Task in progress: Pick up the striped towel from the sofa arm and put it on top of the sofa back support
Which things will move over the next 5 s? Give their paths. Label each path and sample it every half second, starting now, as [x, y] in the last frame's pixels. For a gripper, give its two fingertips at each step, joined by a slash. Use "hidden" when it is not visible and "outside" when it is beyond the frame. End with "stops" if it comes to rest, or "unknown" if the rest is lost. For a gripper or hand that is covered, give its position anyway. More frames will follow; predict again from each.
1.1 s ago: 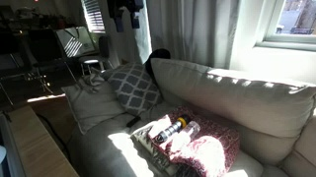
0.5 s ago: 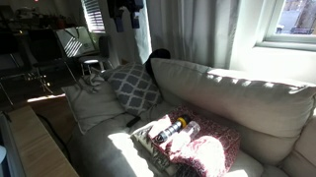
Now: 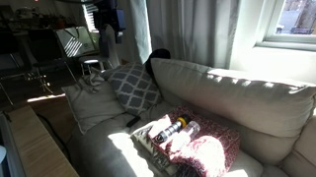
striped towel: [92, 82] [92, 82] [92, 82] [92, 82] [92, 82] [92, 82] [92, 82] [92, 82] [93, 82] [95, 80] [106, 74]
gripper: [120, 43]/[106, 42] [98, 56]/[83, 52] [98, 58]/[82, 54] [91, 61]/[75, 58] [92, 72]/[76, 69] [92, 73]/[78, 71] [97, 76]/[83, 73] [97, 81]/[86, 78] [95, 81]/[93, 80] [103, 74]/[103, 74] [120, 58]/[120, 58]

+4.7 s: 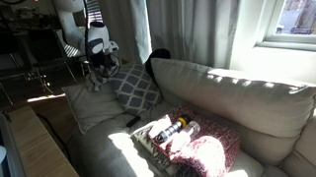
striped towel: [96, 79] [111, 71] [126, 66] [143, 62] [157, 57] [165, 47] [168, 45] [173, 44] [172, 52] [172, 54] [172, 55]
gripper: [108, 69]/[108, 69] [121, 56]/[121, 56] [122, 56]/[122, 56] [146, 45]/[145, 45] [155, 41]/[155, 41] [162, 30]/[161, 30] [166, 29]/[166, 29] [170, 26]/[170, 26] [169, 46]/[169, 46] [171, 53]/[169, 52] [175, 50]/[168, 48]

